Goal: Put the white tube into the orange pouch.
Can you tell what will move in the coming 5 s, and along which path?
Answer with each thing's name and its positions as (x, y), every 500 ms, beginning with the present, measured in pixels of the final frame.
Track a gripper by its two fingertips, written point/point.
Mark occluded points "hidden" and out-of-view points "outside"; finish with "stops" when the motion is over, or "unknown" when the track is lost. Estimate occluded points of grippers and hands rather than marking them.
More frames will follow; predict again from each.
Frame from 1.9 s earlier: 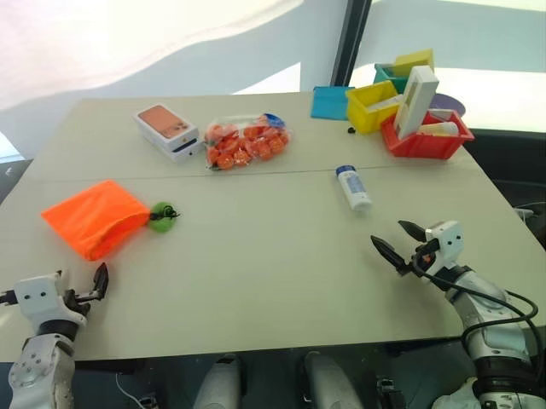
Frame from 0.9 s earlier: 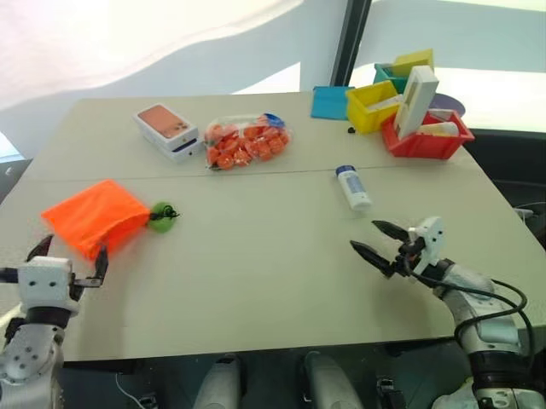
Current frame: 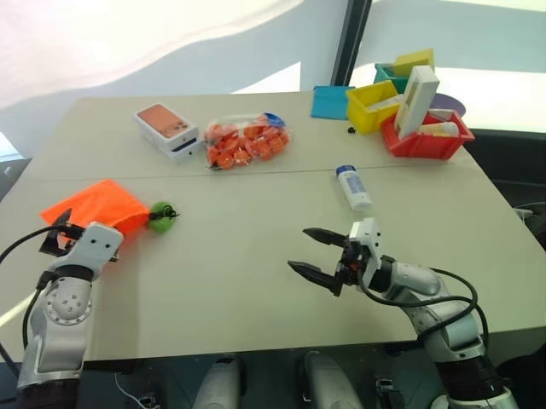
orange drawstring pouch: (96, 219) (96, 219) (156, 204) (211, 212) (232, 216) stops
white tube with blue cap: (353, 187) (353, 187) (353, 187) (353, 187) (352, 187) (349, 187) (347, 187) (315, 214) (285, 235) (263, 237) (258, 225)
green fuzzy drawstring ring: (161, 216) (160, 216) (183, 219) (251, 232) (278, 238) stops
left gripper: (71, 208)/(116, 230) (90, 226)/(102, 230) (173, 168)/(176, 170) (215, 196)/(217, 198) (229, 215)/(231, 219) (232, 219)/(234, 222) (234, 223)/(237, 226) (233, 223)/(235, 225) (232, 223)/(234, 226) (236, 221)/(238, 224) (246, 221)/(247, 224)
right gripper: (288, 261)/(302, 230) (287, 260)/(303, 229) (284, 259)/(301, 228) (308, 227)/(332, 203) (327, 206)/(354, 190) (332, 202)/(356, 190) (338, 198)/(358, 191) (316, 226)/(334, 215) (289, 249)/(304, 233) (267, 251)/(281, 235) (262, 238)/(276, 223)

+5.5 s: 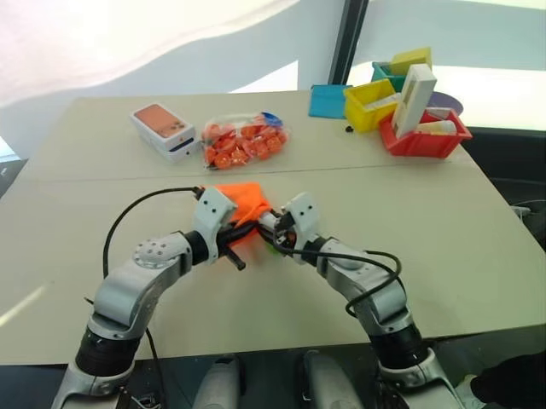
orange drawstring pouch: (234, 212) (230, 211) (228, 212) (227, 212) (214, 213) (211, 211) (214, 209) (209, 210) stops
white tube with blue cap: (253, 213) (244, 213) (241, 223) (240, 227) (227, 217) (224, 220) (225, 225) (221, 225) (219, 227) (219, 227) hidden
green fuzzy drawstring ring: (276, 238) hidden (274, 234) hidden (266, 228) (268, 228) (259, 217) (272, 224) (274, 224) (275, 226) hidden
left gripper: (255, 221)/(257, 224) (247, 219)/(249, 222) (225, 220)/(227, 224) (217, 221)/(219, 224) (216, 227)/(218, 230) (220, 217)/(222, 221) (219, 213)/(221, 216) (206, 215)/(208, 218) (195, 217)/(197, 220) (206, 220)/(208, 223) (212, 233)/(214, 236)
right gripper: (257, 226)/(270, 211) (241, 233)/(262, 210) (245, 245)/(260, 225) (243, 251)/(256, 231) (243, 231)/(251, 220) (250, 223)/(253, 221) (237, 224)/(240, 221) (223, 220)/(227, 217) (237, 231)/(240, 227) (215, 246)/(218, 243) (225, 237)/(227, 234)

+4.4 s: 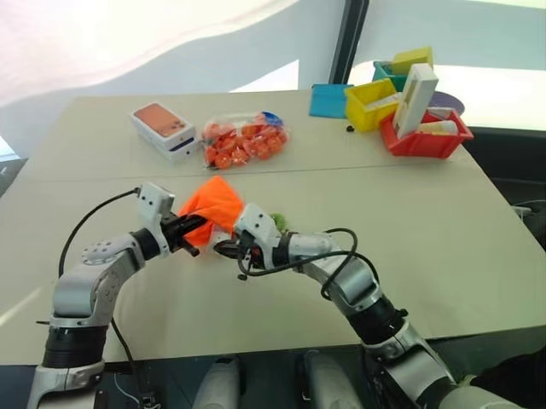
orange drawstring pouch: (210, 210) (210, 214) (210, 217) (209, 222) (212, 224) (218, 225) (220, 226) stops
green fuzzy drawstring ring: (275, 226) hidden hidden (270, 227) (283, 227) (308, 217) (308, 214) (304, 213) (299, 215) stops
left gripper: (205, 217)/(206, 221) (211, 230)/(213, 234) (217, 244)/(219, 247) (204, 249)/(220, 260) (188, 236)/(209, 251) (198, 209)/(219, 231) (246, 197)/(262, 227) (260, 206)/(269, 233) (264, 215)/(269, 240) (268, 219)/(271, 243) (270, 219)/(273, 243)
right gripper: (213, 248)/(216, 245) (223, 239)/(226, 236) (233, 230)/(235, 227) (250, 239)/(260, 228) (274, 237)/(282, 228) (302, 225)/(308, 220) (302, 222)/(308, 216) (299, 222)/(305, 216) (295, 225)/(301, 218) stops

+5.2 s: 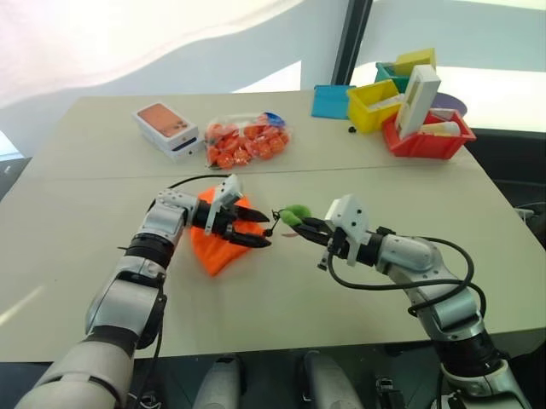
green fuzzy drawstring ring: (295, 216) (294, 217) (299, 210) (302, 210) (306, 210) (309, 214) (313, 268) (310, 274) (309, 262) (314, 255) (309, 259)
left gripper: (270, 220)/(272, 244) (271, 225)/(271, 240) (266, 216)/(270, 253) (263, 211)/(272, 245) (260, 205)/(275, 237) (252, 202)/(280, 228) (227, 206)/(247, 225) (265, 204)/(270, 239) (282, 230)/(266, 263) (281, 224)/(273, 255) (273, 224)/(271, 254)
right gripper: (291, 226)/(299, 218) (291, 228)/(298, 221) (293, 219)/(300, 212) (297, 216)/(303, 210) (301, 213)/(306, 208) (304, 216)/(309, 211) (311, 280)/(317, 270) (311, 289)/(312, 277) (308, 274)/(309, 264) (313, 267)/(314, 258) (307, 273)/(307, 263)

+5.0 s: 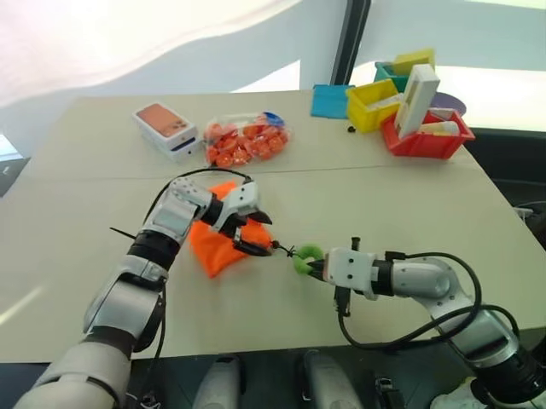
orange drawstring pouch: (229, 229) (229, 229) (229, 229) (228, 229) (227, 228) (227, 228) (227, 228) (227, 228) (221, 225) (217, 221) (217, 219)
green fuzzy drawstring ring: (309, 259) (305, 262) (306, 262) (317, 241) (323, 234) (323, 234) (323, 234) (323, 235) (333, 228) (338, 225) (331, 234)
left gripper: (273, 224)/(271, 254) (267, 229)/(260, 261) (281, 228)/(277, 258) (274, 227)/(272, 257) (272, 225)/(270, 255) (279, 227)/(278, 256) (280, 233)/(278, 256) (280, 240)/(278, 247) (263, 240)/(261, 245) (255, 228)/(255, 242) (228, 201)/(239, 224)
right gripper: (307, 273)/(307, 263) (305, 276)/(305, 267) (305, 275)/(305, 266) (315, 255)/(316, 246) (322, 248)/(322, 239) (322, 248)/(322, 239) (322, 249)/(322, 239) (321, 249)/(322, 239) (335, 239)/(337, 230) (337, 235)/(341, 225) (327, 239)/(337, 219)

